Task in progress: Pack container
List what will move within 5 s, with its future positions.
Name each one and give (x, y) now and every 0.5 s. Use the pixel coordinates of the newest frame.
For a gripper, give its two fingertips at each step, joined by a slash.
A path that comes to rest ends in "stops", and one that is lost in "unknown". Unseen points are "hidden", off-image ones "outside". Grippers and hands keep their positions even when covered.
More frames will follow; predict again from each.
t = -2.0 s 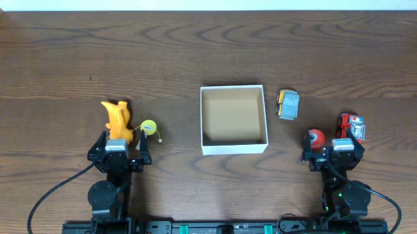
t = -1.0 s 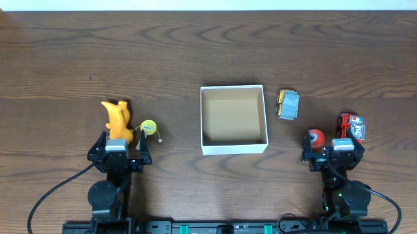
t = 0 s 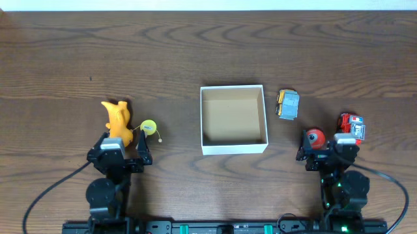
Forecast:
blue and yellow toy truck: (287, 105) (287, 105) (287, 105) (287, 105) (287, 105) (287, 105) (288, 105) (289, 100) (267, 100) (245, 104) (245, 110)
robot's left gripper: (106, 133)/(141, 131) (97, 132)/(135, 127) stops
robot's right gripper: (303, 131)/(338, 131) (306, 112)/(342, 114) (304, 89)/(339, 95) (281, 88)/(313, 96) (276, 96)/(306, 104) (281, 100)/(300, 103) (284, 100)/(297, 103) (284, 98)/(298, 101) (269, 78)/(285, 78) (238, 105)/(254, 104) (237, 109)/(251, 109)

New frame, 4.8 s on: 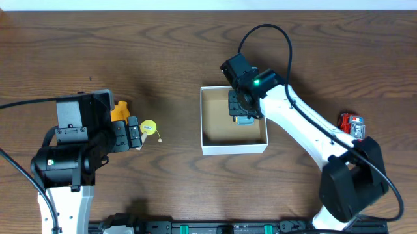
robot's right gripper: (237, 107)/(251, 107) (242, 108)/(256, 109) (241, 109)/(262, 110) (238, 83)/(268, 85) (355, 82)/(389, 106) (346, 116)/(380, 130) (342, 120)/(376, 131) (339, 121)/(372, 131) (336, 122)/(363, 129) (341, 124)/(356, 128) (341, 124)/(356, 128)

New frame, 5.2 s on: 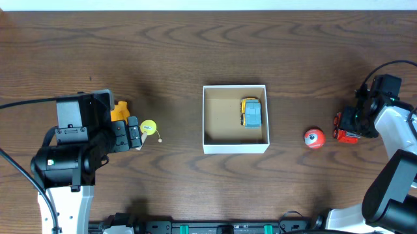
red toy fire truck: (347, 128) (346, 129) (343, 110) (314, 101) (268, 90) (244, 85) (239, 95) (233, 106) (229, 113) (229, 115) (228, 116)
robot's right gripper: (341, 124)/(356, 128) (341, 124)/(355, 129) (338, 106)/(353, 110) (305, 99)/(320, 100) (260, 92)/(275, 92) (238, 86)/(252, 85) (228, 98)/(241, 98) (226, 104)/(239, 107) (226, 109)/(238, 112) (222, 107)/(243, 112) (224, 101)/(235, 102)

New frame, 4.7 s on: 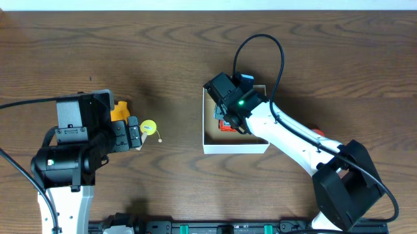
robot's right gripper: (223, 106)/(244, 110) (224, 101)/(227, 101) (213, 120)/(216, 119) (214, 127)/(217, 126) (219, 111)/(223, 110) (213, 108)/(219, 105) (215, 95)/(229, 89) (321, 83)/(353, 104) (317, 117)/(342, 140) (307, 129)/(330, 151) (307, 129)/(327, 148)

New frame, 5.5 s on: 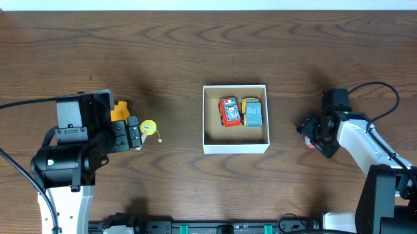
red ball with eye: (314, 138) (313, 138) (279, 115) (237, 87) hidden hidden hidden hidden (208, 101) hidden hidden
robot's right gripper: (303, 131)/(321, 147) (311, 137)/(313, 139) (296, 118)/(300, 120) (228, 92)/(234, 91) (207, 98)/(212, 96) (201, 103)/(219, 98) (200, 104)/(220, 98) (205, 95)/(212, 93) (211, 97)/(211, 97) (207, 103)/(207, 103) (203, 104)/(211, 101)

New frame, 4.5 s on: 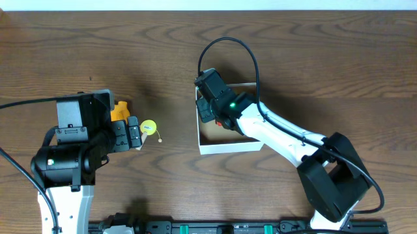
yellow toy rattle drum: (147, 131) (147, 131) (147, 131) (147, 131) hidden (147, 131) (148, 131) (150, 131) (152, 130) (153, 128) (179, 101)
robot's left gripper: (99, 132)/(136, 127) (99, 132)/(136, 127) (114, 129)/(149, 131) (136, 143)/(165, 146) (137, 145)/(166, 150) (137, 140)/(162, 145) (138, 142)/(160, 147) (143, 142)/(155, 145) (146, 142)/(152, 143) (147, 141)/(150, 141) (164, 106)/(167, 107)
robot's right gripper: (207, 103)/(207, 103) (203, 104)/(211, 101) (239, 77)/(264, 72) (273, 81)/(298, 83) (272, 82)/(297, 84) (272, 84)/(298, 86) (273, 85)/(298, 87) (273, 86)/(298, 88) (280, 83)/(306, 86) (303, 79)/(329, 85) (343, 81)/(368, 94)

